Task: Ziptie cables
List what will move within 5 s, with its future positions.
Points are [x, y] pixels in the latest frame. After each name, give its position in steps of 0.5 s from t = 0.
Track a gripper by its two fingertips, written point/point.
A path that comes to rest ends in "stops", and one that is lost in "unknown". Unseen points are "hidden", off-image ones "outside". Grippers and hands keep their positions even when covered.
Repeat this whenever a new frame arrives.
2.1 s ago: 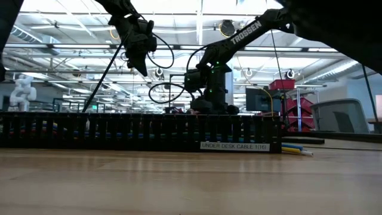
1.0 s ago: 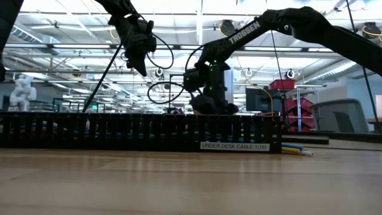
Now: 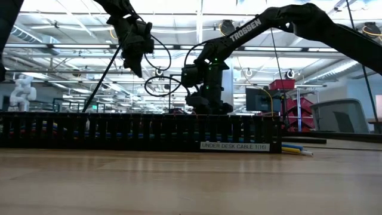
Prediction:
robot's right gripper: [205, 134]/[214, 134] [203, 125]/[212, 125] [210, 136]/[219, 134] [207, 131]/[217, 132] [206, 132]/[216, 131] [208, 138]/[219, 138] stops

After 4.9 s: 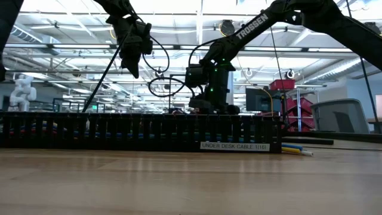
robot's right gripper: [209, 140]/[219, 141] [209, 134]/[219, 135] [209, 134]/[219, 135] [208, 133]/[220, 133] [200, 133]/[214, 132] [204, 138]/[217, 138] [209, 139]/[222, 139] stops

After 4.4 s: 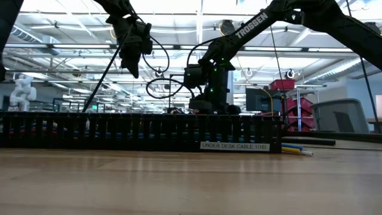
long black tray cover: [258, 139] [258, 139] [258, 139] [258, 137] [259, 134] [259, 131] [260, 124] [261, 121] [261, 118] stops
black zip tie: [103, 78] [103, 78] [103, 78] [103, 78] [103, 78] [103, 78] [103, 77] [102, 73] [101, 69] [101, 66] [101, 65]
robot's left gripper: [137, 77]/[137, 77] [137, 77]/[137, 77] [137, 77]/[137, 77] [137, 77]/[137, 77] [136, 78]/[136, 78] [130, 79]/[130, 79] [126, 78]/[126, 78] [127, 73]/[127, 73] [123, 51]/[123, 51] [97, 37]/[97, 37] [93, 53]/[93, 53]
robot's right gripper: [209, 140]/[220, 140] [209, 140]/[220, 140] [209, 140]/[220, 140] [208, 136]/[218, 136] [210, 135]/[220, 135] [209, 125]/[218, 127] [211, 112]/[218, 116] [212, 109]/[217, 114] [216, 107]/[215, 112] [212, 107]/[211, 112] [212, 102]/[211, 110]

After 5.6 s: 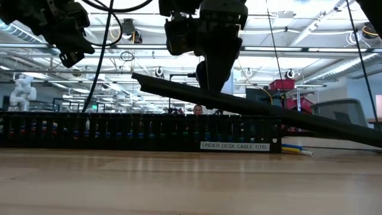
long black tray cover: [263, 111] [259, 110] [252, 110] [255, 111] [256, 112] [256, 113] [255, 113] [254, 113] [258, 116] [258, 116] [260, 114]
black zip tie: [100, 64] [100, 64] [100, 64] [99, 65] [98, 65] [95, 66] [95, 68] [88, 72] stops
robot's left gripper: [95, 54]/[95, 54] [91, 60]/[91, 60] [99, 49]/[99, 49] [106, 55]/[106, 55] [107, 53]/[107, 53] [102, 64]/[102, 64] [125, 59]/[125, 59] [140, 72]/[140, 72] [139, 74]/[139, 74] stops
robot's right gripper: [213, 97]/[212, 107] [206, 95]/[206, 106] [201, 94]/[201, 106] [201, 94]/[202, 105] [205, 99]/[205, 110] [203, 99]/[203, 110] [202, 99]/[202, 110] [201, 99]/[201, 110] [205, 114]/[206, 122] [205, 112]/[206, 121] [208, 107]/[210, 119]

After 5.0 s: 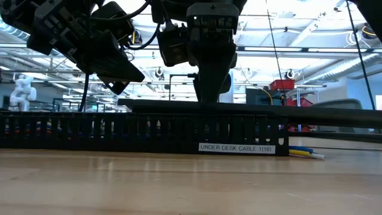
black slotted cable tray: [131, 133] [132, 133] [133, 133] [133, 133] [134, 133] [134, 133] [134, 133] [134, 133] [134, 133] [135, 132] [155, 131]
long black tray cover: [260, 114] [264, 112] [273, 107] [280, 98] [288, 88] [291, 127] [289, 127] [289, 127] [289, 127] [300, 128] [294, 111]
black zip tie: [88, 72] [90, 71] [95, 70] [96, 70] [97, 69] [93, 69] [99, 69] [99, 67] [98, 66] [100, 70] [121, 79]
bundle of coloured cables: [149, 138] [151, 138] [152, 139] [153, 139] [154, 139] [154, 139] [154, 139] [154, 139] [154, 139] [151, 137] [167, 136]
robot's left gripper: [140, 76]/[140, 76] [143, 77]/[143, 77] [145, 78]/[145, 78] [145, 78]/[145, 78] [147, 80]/[147, 80] [142, 82]/[142, 82] [147, 84]/[147, 84] [162, 80]/[162, 80] [166, 77]/[166, 77] [167, 78]/[167, 78] [170, 74]/[170, 74]
robot's right gripper: [208, 107]/[210, 119] [205, 101]/[208, 114] [221, 97]/[221, 111] [236, 97]/[234, 111] [241, 66]/[240, 88] [219, 84]/[222, 98] [246, 77]/[244, 81] [368, 97]/[358, 104] outside/[371, 126] outside outside

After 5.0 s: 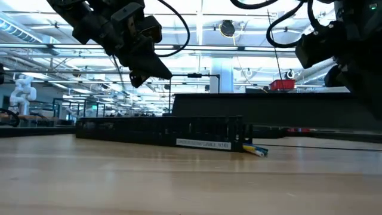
black slotted cable tray: [155, 131] [151, 131] [147, 131] [144, 131] [144, 131] [139, 131] [128, 132] [119, 133] stops
long black tray cover: [294, 111] [307, 91] [319, 71] [327, 57] [327, 56] [327, 56] [327, 56] [327, 56] [327, 56] [312, 65] [276, 93]
black zip tie: [121, 79] [122, 81] [122, 84] [119, 84] [115, 84] [109, 76] [103, 65] [91, 61] [104, 73] [95, 62] [95, 64]
bundle of coloured cables: [167, 136] [163, 136] [159, 136] [156, 136] [156, 136] [153, 136] [143, 136] [135, 137] stops
robot's left gripper: [170, 74]/[170, 74] [175, 73]/[175, 73] [168, 72]/[168, 72] [133, 85]/[133, 85] [97, 114]/[97, 114] [94, 134]/[94, 134] [77, 134]/[77, 134] [56, 131]/[56, 131] [116, 107]/[116, 107] [167, 6]/[167, 6] outside
robot's right gripper: outside [381, 67]/[380, 68] [336, 62]/[336, 62] [334, 62]/[335, 62] [335, 62]/[335, 63] [333, 62]/[333, 62] [334, 62]/[334, 62] [334, 62]/[334, 62] [335, 62]/[335, 62] [321, 64]/[321, 64] [303, 87]/[303, 86]

